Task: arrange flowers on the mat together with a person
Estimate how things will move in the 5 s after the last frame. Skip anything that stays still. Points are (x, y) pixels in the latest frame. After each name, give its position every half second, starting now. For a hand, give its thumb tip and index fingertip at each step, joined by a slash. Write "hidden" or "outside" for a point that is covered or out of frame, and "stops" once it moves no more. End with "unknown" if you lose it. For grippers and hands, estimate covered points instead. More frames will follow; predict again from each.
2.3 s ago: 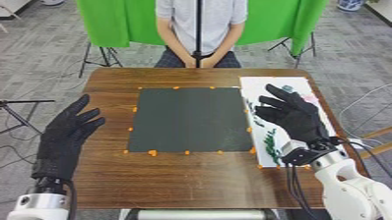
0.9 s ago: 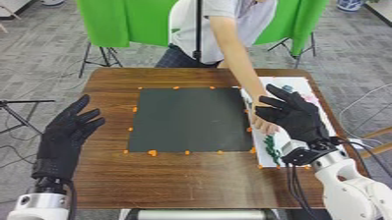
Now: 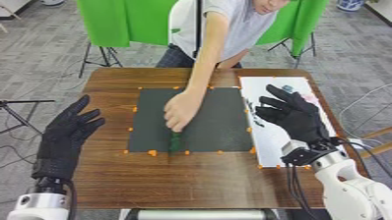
bright green leafy sprig: (175, 142) (158, 136) (157, 135) stops
right black-gloved robot hand: (257, 111)/(260, 99) (257, 111)/(260, 99) (257, 111)/(260, 99) (257, 111)/(260, 99) (257, 110)/(260, 99) (263, 116)/(265, 103) (278, 125)/(280, 114) (295, 133)/(299, 128) (313, 141)/(319, 142) (320, 147)/(325, 148) (319, 148)/(324, 148)
human hand on the left: (181, 129)/(175, 131) (163, 127)/(157, 128) (162, 132)/(156, 134) (161, 136)/(154, 138) (200, 112)/(190, 114) (213, 74)/(209, 79) (203, 61)/(203, 68) (201, 63)/(200, 69) (199, 66)/(197, 70) stops

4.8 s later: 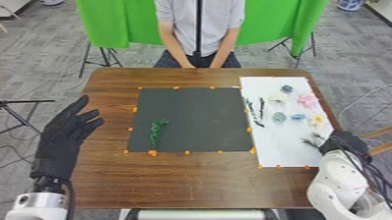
three-branched olive sprig: (316, 144) (312, 143) (289, 112) (232, 103) (198, 113) (189, 123) (181, 132) (181, 135) stops
left black-gloved robot hand: (102, 121)/(98, 112) (104, 121)/(100, 112) (104, 121)/(99, 112) (103, 120)/(98, 111) (104, 117)/(99, 108) (107, 114)/(103, 105) (110, 111)/(106, 101) (110, 113)/(106, 105) (97, 119)/(91, 110) (82, 124)/(76, 114) (85, 122)/(79, 112)
right black-gloved robot hand: (319, 149)/(324, 149) (319, 146)/(323, 147) (297, 118)/(302, 118) (241, 109)/(246, 108) (205, 116)/(209, 115) (189, 123)/(195, 123) (174, 131)/(180, 132) (171, 120)/(179, 116) (208, 108)/(214, 100) (255, 108)/(255, 97) (255, 114)/(260, 101)
human hand on the left: (198, 67)/(196, 71) (198, 67)/(196, 71) (198, 67)/(196, 71) (198, 67)/(196, 71) (198, 67)/(196, 71) (198, 67)/(196, 71) (198, 67)/(196, 71) (198, 67)/(196, 71) (210, 62)/(208, 68) (232, 63)/(227, 71) (247, 97)/(240, 103)

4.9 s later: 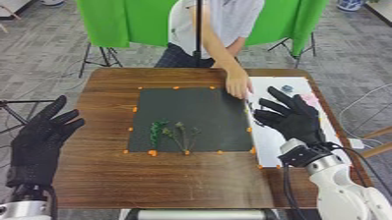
dark green forked sprig: (255, 112) (231, 126) (223, 133) stops
round pale teal flower: hidden hidden hidden hidden hidden (279, 117) (279, 117) (279, 117) hidden hidden (146, 109)
left black-gloved robot hand: (84, 122)/(78, 112) (89, 122)/(84, 112) (90, 121)/(85, 112) (93, 121)/(87, 112) (94, 121)/(89, 112) (94, 121)/(89, 112) (95, 121)/(90, 112) (96, 120)/(92, 111) (97, 118)/(93, 110) (98, 114)/(93, 105) (96, 96)/(90, 86)
right black-gloved robot hand: (254, 114)/(260, 101) (257, 113)/(262, 101) (256, 114)/(259, 102) (257, 115)/(260, 103) (266, 116)/(266, 103) (276, 119)/(274, 101) (276, 114)/(282, 103) (273, 120)/(280, 112) (268, 123)/(274, 114) (255, 120)/(260, 115) (177, 112)/(181, 107)
human hand on the left: (252, 92)/(245, 98) (226, 117)/(221, 120) (224, 118)/(216, 118) (228, 67)/(224, 72) (204, 64)/(202, 69) (198, 66)/(196, 71) stops

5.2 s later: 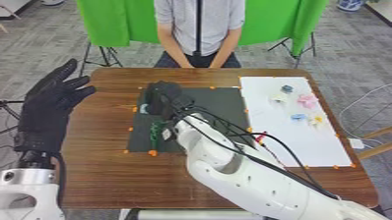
round pale teal flower: (146, 109) (136, 131) (141, 135) (141, 137) (142, 138) (145, 137) stops
left black-gloved robot hand: (95, 89)/(89, 79) (101, 81)/(96, 71) (103, 83)/(98, 72) (106, 85)/(101, 75) (107, 86)/(103, 76) (108, 88)/(103, 77) (101, 93)/(96, 82) (87, 102)/(81, 91) (81, 109)/(75, 99) (81, 116)/(74, 106) (82, 117)/(76, 107)
right black-gloved robot hand: (146, 109)/(149, 104) (135, 132)/(134, 125) (140, 137)/(137, 129) (140, 139)/(138, 130) (141, 138)/(136, 128) (142, 134)/(133, 124) (151, 127)/(144, 115) (178, 114)/(175, 101) (216, 113)/(216, 100) (261, 121)/(265, 109) (270, 122)/(275, 110)
human hand on the left: (198, 66)/(196, 71) (198, 66)/(196, 71) (198, 66)/(196, 71) (198, 66)/(196, 71) (198, 66)/(196, 71) (198, 66)/(196, 71) (198, 66)/(196, 71) (198, 66)/(196, 71) (224, 62)/(223, 67) (268, 55)/(268, 61) (298, 103)/(293, 107)

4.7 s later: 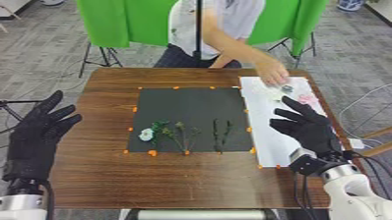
small light blue flower: hidden hidden (179, 103) (171, 108) (163, 112) (160, 114) stops
white flower with yellow centre: hidden hidden hidden hidden hidden hidden hidden (317, 120) (317, 120) (315, 118) (311, 113)
left black-gloved robot hand: (81, 117)/(75, 108) (83, 116)/(77, 107) (85, 115)/(79, 106) (86, 115)/(80, 105) (87, 114)/(81, 104) (87, 113)/(82, 104) (88, 115)/(83, 106) (88, 115)/(83, 106) (88, 113)/(83, 104) (87, 112)/(82, 103) (83, 112)/(78, 103)
right black-gloved robot hand: (270, 122)/(274, 111) (270, 122)/(275, 110) (269, 123)/(274, 111) (269, 123)/(273, 112) (268, 123)/(273, 112) (276, 123)/(279, 111) (301, 119)/(304, 108) (310, 109)/(322, 103) (310, 121)/(319, 112) (310, 126)/(317, 116) (310, 120)/(316, 112)
human hand on the left: (287, 76)/(284, 83) (278, 110)/(272, 112) (188, 99)/(183, 98) (213, 72)/(212, 74) (239, 45)/(240, 50) (208, 55)/(205, 62) (199, 63)/(197, 69) stops
human hand on the right: (206, 67)/(207, 72) (205, 67)/(205, 72) (205, 67)/(205, 72) (205, 67)/(205, 72) (205, 67)/(205, 72) (204, 66)/(204, 72) (200, 63)/(200, 69) stops

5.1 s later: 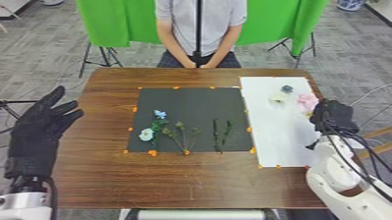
white flower with yellow centre: (311, 112) (221, 91) (152, 117) (162, 128) (167, 126) (174, 130) stops
cream flower: (278, 98) (278, 98) (278, 98) (278, 98) (278, 98) (278, 98) (278, 98) (278, 98) (278, 98) (278, 98) (207, 107)
left black-gloved robot hand: (83, 112)/(77, 103) (64, 117)/(58, 108) (72, 110)/(66, 100) (77, 108)/(70, 98) (81, 107)/(75, 97) (82, 109)/(77, 99) (83, 112)/(77, 102) (81, 116)/(75, 107) (79, 120)/(72, 111) (88, 120)/(82, 111) (90, 120)/(85, 111)
right black-gloved robot hand: (311, 119)/(315, 111) (226, 95)/(228, 88) (159, 117)/(157, 109) (167, 128)/(166, 121) (170, 129)/(167, 120) (175, 125)/(169, 114) (185, 115)/(180, 103) (228, 113)/(227, 102) (270, 112)/(275, 100) (269, 115)/(274, 103) (266, 111)/(270, 99)
human hand on the left: (198, 64)/(196, 70) (198, 64)/(196, 70) (198, 64)/(196, 70) (198, 64)/(196, 70) (198, 64)/(196, 70) (198, 64)/(196, 70) (199, 64)/(197, 69) (203, 60)/(201, 66) (207, 57)/(205, 63) (274, 86)/(269, 90) (206, 98)/(201, 101)

